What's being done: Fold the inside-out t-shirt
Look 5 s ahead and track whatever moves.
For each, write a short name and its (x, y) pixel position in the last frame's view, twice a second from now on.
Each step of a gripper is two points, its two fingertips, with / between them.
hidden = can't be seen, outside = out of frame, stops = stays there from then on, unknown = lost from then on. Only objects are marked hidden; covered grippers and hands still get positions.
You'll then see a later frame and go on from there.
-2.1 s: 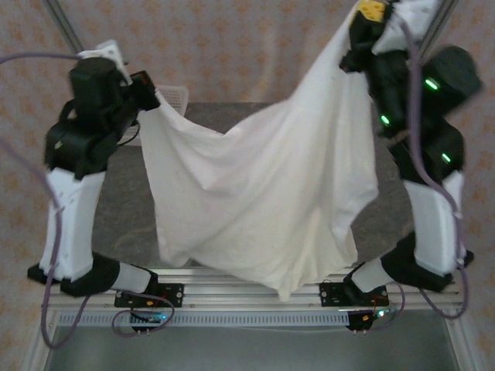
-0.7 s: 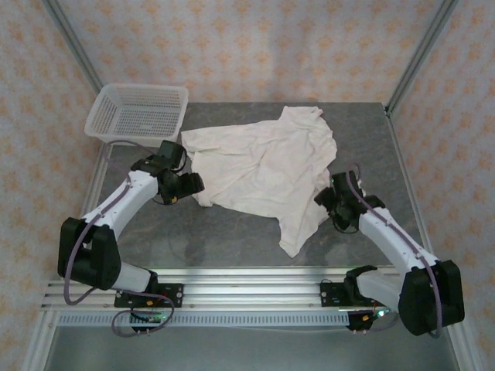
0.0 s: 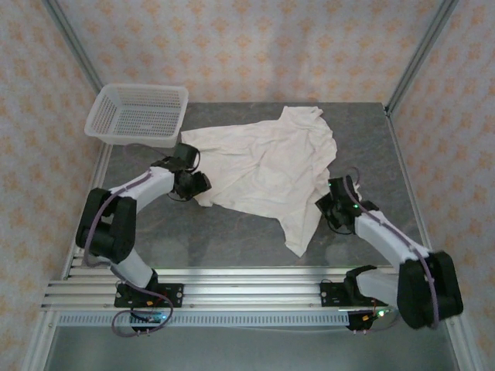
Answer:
white t-shirt: (269, 169) (276, 169) (279, 172) (279, 172) (277, 162) (273, 168) (272, 170) (272, 170) (271, 170) (272, 169) (277, 168)
robot's left gripper: (197, 192)/(206, 188) (180, 166)/(180, 166) (210, 193)/(220, 191) (221, 210)/(229, 208) (202, 180)/(202, 180) (195, 182)/(199, 180) (185, 167)/(196, 165) (193, 189)/(206, 193) (201, 184)/(215, 189) (190, 181)/(201, 183) (184, 178)/(184, 178)
robot's right gripper: (325, 207)/(325, 207) (357, 188)/(357, 188) (346, 183)/(346, 183) (346, 183)/(346, 183) (358, 175)/(358, 175) (345, 176)/(345, 176) (342, 173)/(342, 173) (343, 173)/(343, 173) (343, 173)/(343, 173) (344, 174)/(344, 174) (359, 172)/(359, 172)

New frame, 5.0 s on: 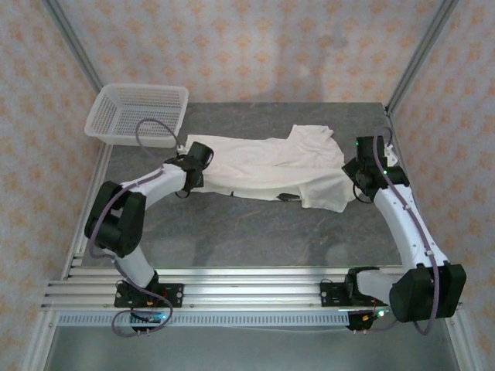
white t-shirt: (277, 168) (276, 167) (271, 152) (273, 162) (275, 172) (277, 182) stops
robot's left gripper: (184, 178)/(184, 178) (181, 166)/(181, 166) (158, 116)/(158, 116) (170, 146)/(170, 146) (174, 168)/(174, 168) stops
robot's right gripper: (359, 172)/(359, 172) (362, 166)/(362, 166) (390, 137)/(390, 137) (376, 160)/(376, 160) (333, 168)/(343, 175) (360, 199)/(369, 211) (350, 185)/(359, 198) (355, 188)/(357, 191) (362, 184)/(365, 188) (348, 201)/(359, 214) (349, 200)/(353, 206)

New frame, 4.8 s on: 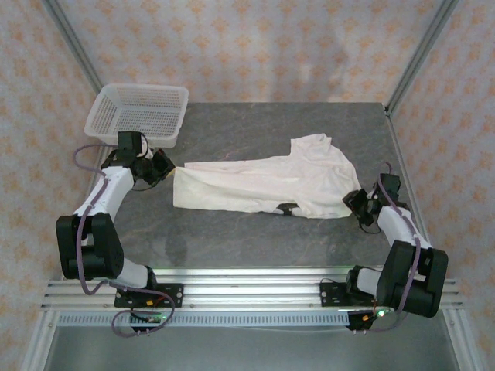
white t-shirt: (278, 182) (278, 182) (278, 182) (288, 136) (289, 100) (278, 81) (266, 62) (262, 79) (271, 141) (278, 173) (278, 175)
robot's left gripper: (173, 168)/(173, 168) (173, 168)/(173, 168) (173, 168)/(173, 168) (132, 80)/(132, 80) (85, 47)/(85, 47) (54, 54)/(54, 54) (120, 29)/(120, 29) (127, 48)/(127, 48) (202, 192)/(202, 192) (180, 205)/(180, 205) (159, 212)/(167, 204)
robot's right gripper: (347, 201)/(354, 210) (350, 200)/(354, 205) (352, 200)/(352, 200) (423, 91)/(423, 91) (487, 13)/(487, 13) outside outside outside (343, 190)/(343, 190) (353, 224)/(353, 224) (382, 210)/(383, 223)

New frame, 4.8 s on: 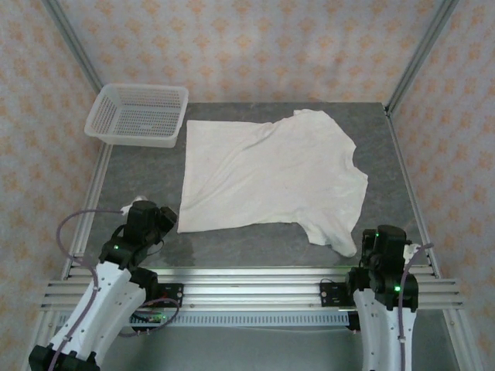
white t-shirt: (278, 175) (277, 175) (277, 175) (280, 164) stops
robot's left gripper: (164, 219)/(170, 213) (194, 170)/(194, 170) (201, 159)/(201, 159) (204, 144)/(204, 144) (186, 126)/(192, 120) (180, 172)/(192, 166) (176, 195)/(190, 189) (180, 196)/(199, 188) (176, 198)/(196, 189) (178, 214)/(193, 204) (185, 216)/(189, 213)
robot's right gripper: (370, 233)/(370, 243) (344, 173)/(344, 175) (331, 170)/(331, 170) (338, 158)/(338, 158) (360, 164)/(365, 172) (366, 197)/(371, 206) (365, 192)/(370, 201) (360, 192)/(365, 201) (360, 191)/(360, 191) (365, 189)/(365, 189) (364, 190)/(364, 190)

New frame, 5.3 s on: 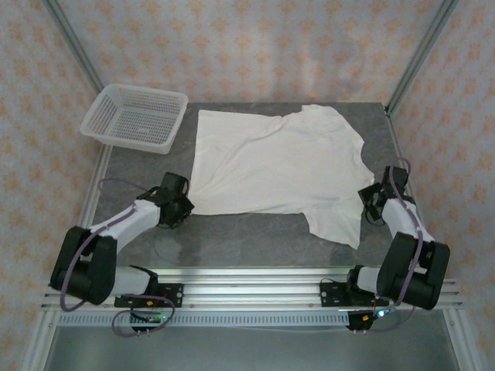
white t-shirt: (284, 167) (285, 167) (285, 166) (286, 161) (286, 159) (285, 158) (285, 158) (285, 158) (283, 155) stops
robot's left gripper: (185, 212)/(185, 212) (176, 222)/(176, 222) (179, 183)/(179, 183) (187, 165)/(187, 165) (194, 159)/(194, 159) (188, 164)/(193, 160) (195, 158)/(210, 150) (213, 177)/(234, 177) (212, 180)/(233, 179) (213, 184)/(234, 183) (214, 183)/(229, 182)
robot's right gripper: (367, 200)/(367, 200) (367, 217)/(367, 217) (373, 188)/(373, 188) (370, 170)/(370, 170) (367, 170)/(367, 170) (363, 164)/(368, 172) (361, 199)/(366, 209) (355, 212)/(357, 214) (346, 164)/(346, 164) (346, 123)/(346, 123) (346, 127)/(350, 137)

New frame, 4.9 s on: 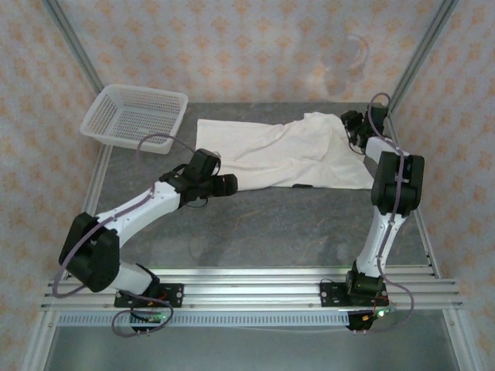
white t-shirt: (282, 154) (282, 154) (278, 176) (274, 195) (274, 197) (274, 197) (274, 197) (275, 195) (277, 185) (279, 178) (279, 178)
robot's left gripper: (213, 186)/(233, 184) (213, 172)/(213, 172) (206, 188)/(206, 188) (199, 220)/(200, 220) (182, 198)/(202, 190) (188, 198)/(212, 192) (196, 193)/(222, 192) (197, 197)/(223, 195) (195, 197)/(221, 195) (194, 173)/(203, 170) (205, 177)/(205, 177)
robot's right gripper: (344, 117)/(348, 127) (366, 166)/(366, 166) (363, 180)/(363, 180) (361, 208)/(362, 211) (310, 150)/(319, 153) (299, 140)/(311, 139) (300, 146)/(304, 146) (311, 120)/(311, 120) (315, 113)/(323, 119) (324, 133)/(332, 138) (344, 157)/(346, 158)

